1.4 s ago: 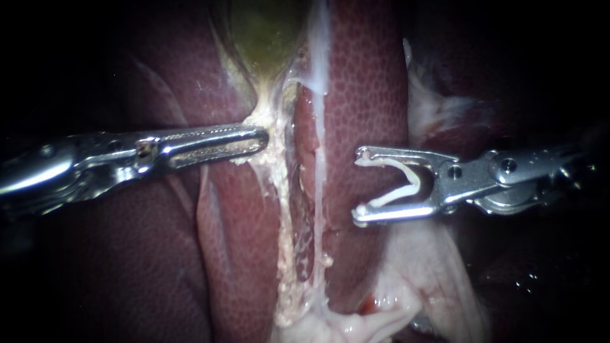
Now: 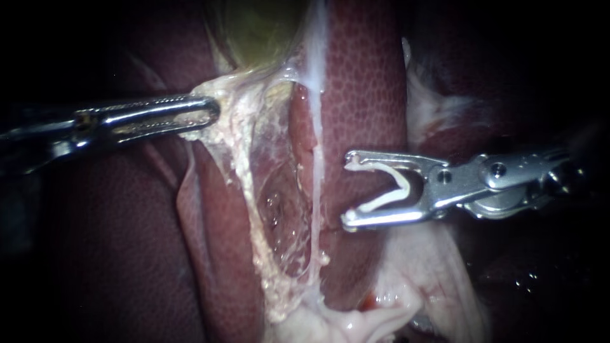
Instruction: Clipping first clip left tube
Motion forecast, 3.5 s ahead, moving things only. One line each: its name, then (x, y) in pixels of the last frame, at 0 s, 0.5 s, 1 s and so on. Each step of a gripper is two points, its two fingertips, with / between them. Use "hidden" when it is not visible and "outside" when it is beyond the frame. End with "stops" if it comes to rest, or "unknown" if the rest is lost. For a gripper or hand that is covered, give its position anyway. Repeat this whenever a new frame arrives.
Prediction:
white surgical clip: (379, 189) (338, 205) (296, 222) (280, 232) (274, 252) (260, 263) (252, 266) (249, 263)
left gripper: (218, 107)/(216, 115) (221, 109)/(219, 118) (224, 111)/(222, 120) (227, 112)/(225, 121) stops
right gripper: (347, 159)/(344, 222) (308, 178)/(305, 237) (270, 197)/(265, 252) (260, 204)/(250, 259) (254, 226)/(245, 282) (233, 239)/(233, 292) (223, 244)/(227, 293) (219, 252)/(221, 280)

